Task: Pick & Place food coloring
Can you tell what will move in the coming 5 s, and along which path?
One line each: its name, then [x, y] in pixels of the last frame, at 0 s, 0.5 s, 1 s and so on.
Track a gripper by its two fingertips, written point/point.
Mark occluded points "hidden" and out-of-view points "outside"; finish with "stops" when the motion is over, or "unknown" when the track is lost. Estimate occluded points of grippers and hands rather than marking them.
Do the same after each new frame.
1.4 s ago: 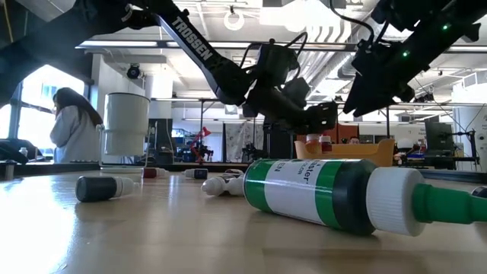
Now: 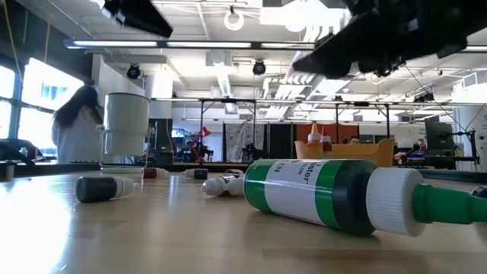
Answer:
large yellow food coloring bottle: hidden hidden hidden hidden hidden hidden [302, 113] [324, 90] [339, 125] [328, 143] [327, 146]
robot's left gripper: [171, 37]/[173, 33] [162, 49]/[165, 44] [164, 46]/[167, 41] [165, 43]/[168, 37] [165, 43]/[168, 38] [165, 43]/[168, 38] [165, 43]/[168, 38] [167, 38]/[171, 32] [172, 26]/[175, 20] stops
robot's right gripper: [307, 60]/[293, 66] [300, 143]/[282, 141] [315, 183]/[298, 177] [335, 185]/[311, 179] [336, 187]/[312, 181] [326, 188]/[312, 184] [282, 113]/[277, 109] [307, 71]/[312, 73] [326, 108]/[333, 108] [315, 135]/[322, 135] [307, 135]/[315, 133]

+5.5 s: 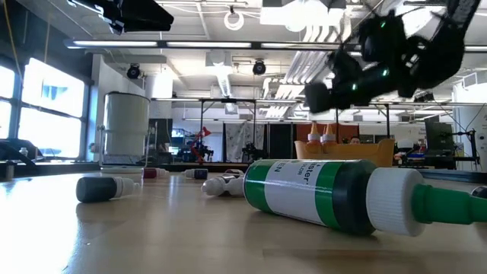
large green food coloring bottle: [355, 197] [355, 197] [355, 197] [355, 197] [355, 197] [355, 197] [351, 197] [343, 196] [331, 194] [325, 193] [325, 193]
robot's left gripper: [172, 26]/[175, 20] [173, 25]/[176, 18] [174, 22]/[176, 14] [175, 19]/[176, 10] [175, 20]/[176, 10] [175, 19]/[175, 7] [177, 28]/[178, 14] [184, 65]/[190, 50] [199, 82]/[206, 67] [203, 75]/[210, 59] [203, 75]/[210, 59]
robot's right gripper: [303, 103]/[312, 101] [307, 66]/[308, 72] [341, 71]/[317, 75] [304, 16]/[278, 22] [384, 15]/[343, 22] [411, 114]/[336, 100] [425, 190]/[362, 163] [408, 189]/[360, 162] [362, 170]/[324, 144] [399, 174]/[368, 142] [402, 181]/[372, 147]

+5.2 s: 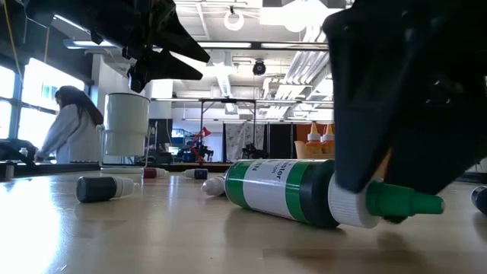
large green food coloring bottle: [325, 193] [308, 190] [308, 190] [305, 129] [302, 68] [323, 5] [347, 29] [341, 65] [334, 96] [326, 127] [318, 145]
robot's left gripper: [203, 75]/[210, 59] [204, 75]/[210, 59] [204, 75]/[210, 59] [204, 75]/[210, 59] [204, 75]/[210, 59] [208, 63]/[216, 46] [211, 56]/[218, 39] [212, 53]/[219, 36] [213, 45]/[220, 28] [216, 31]/[223, 13] [217, 29]/[223, 12]
robot's right gripper: [383, 211]/[352, 186] [344, 214]/[307, 190] [364, 221]/[328, 197] [363, 219]/[341, 204] [330, 149]/[303, 130] outside outside/[347, 0] [341, 72]/[345, 74] [335, 116]/[339, 117] [327, 125]/[331, 126] [308, 133]/[314, 133]

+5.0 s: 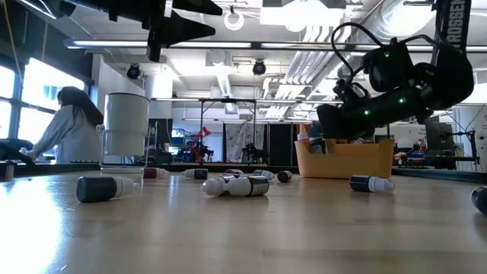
small pink-label bottle: [371, 183] [371, 183] [371, 183] [374, 183] [377, 183] [380, 183] [378, 183] [377, 184] [373, 184] [368, 183] [361, 172]
robot's left gripper: [217, 29]/[223, 12] [219, 28]/[224, 9] [219, 29]/[224, 10] [218, 27]/[223, 8] [223, 51]/[230, 33] [228, 47]/[232, 26] [229, 37]/[229, 13] [226, 46]/[227, 23] stops
robot's right gripper: [308, 133]/[314, 133] [306, 127]/[312, 127] [308, 53]/[308, 59] [362, 129]/[356, 133] [354, 188]/[349, 185] [347, 195]/[344, 191] [318, 122]/[317, 124] [363, 164]/[368, 167] [368, 168]/[374, 171] [368, 197]/[372, 197] [362, 194]/[362, 193]

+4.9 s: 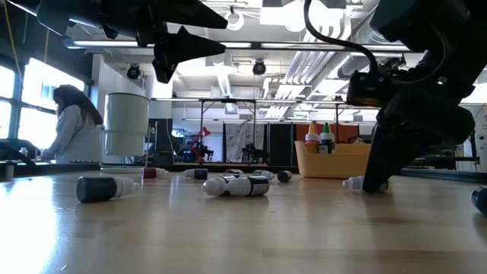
small pink-label bottle: [366, 183] [340, 129] [355, 125] [346, 143] hidden hidden hidden hidden hidden hidden hidden
small red bottle: [155, 173] [155, 173] [155, 173] [155, 173] [155, 173] [155, 173] [155, 173] [196, 143] [263, 93] [333, 106] [345, 124]
robot's left gripper: [226, 48]/[228, 25] [227, 45]/[229, 22] [227, 46]/[229, 23] [220, 61]/[220, 38] [185, 131]/[191, 129] [153, 163]/[159, 164] [146, 171]/[152, 174] [161, 176]/[163, 177] [257, 96]/[260, 94] [341, 107]/[345, 106] [341, 129]/[350, 129]
robot's right gripper: [367, 196]/[366, 193] [338, 131]/[340, 130] [353, 128]/[356, 126] [337, 140]/[342, 139] [322, 85]/[322, 91] [333, 52]/[331, 61] [357, 57]/[351, 69] [402, 49]/[397, 56] [468, 25]/[466, 27] [472, 25]/[472, 26] [471, 26]/[471, 26]

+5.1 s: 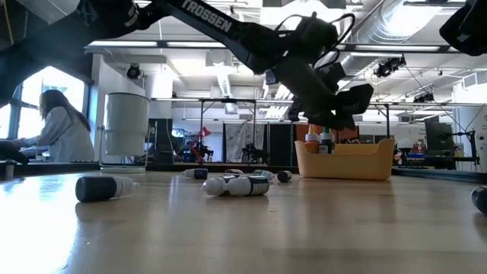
small dark blue bottle: [481, 200] [481, 200] [481, 200] [481, 200] [481, 200] [431, 178] [377, 144] [357, 124] hidden hidden hidden
robot's left gripper: [342, 129]/[353, 128] [304, 60]/[312, 59] outside [164, 19]/[171, 14] [170, 22]/[178, 17] [171, 21]/[178, 16] [172, 20]/[180, 14] [175, 17]/[183, 10] [168, 37]/[175, 29] [115, 130]/[124, 125] [98, 173]/[105, 173]
robot's right gripper: [470, 26]/[470, 26] [421, 34]/[419, 35] [386, 19]/[378, 22] outside/[485, 160] outside/[465, 215] [470, 214]/[452, 210] [354, 107]/[352, 104] [359, 141]/[360, 139] [344, 132]/[345, 128] [311, 86]/[311, 88] [312, 84]/[312, 86]

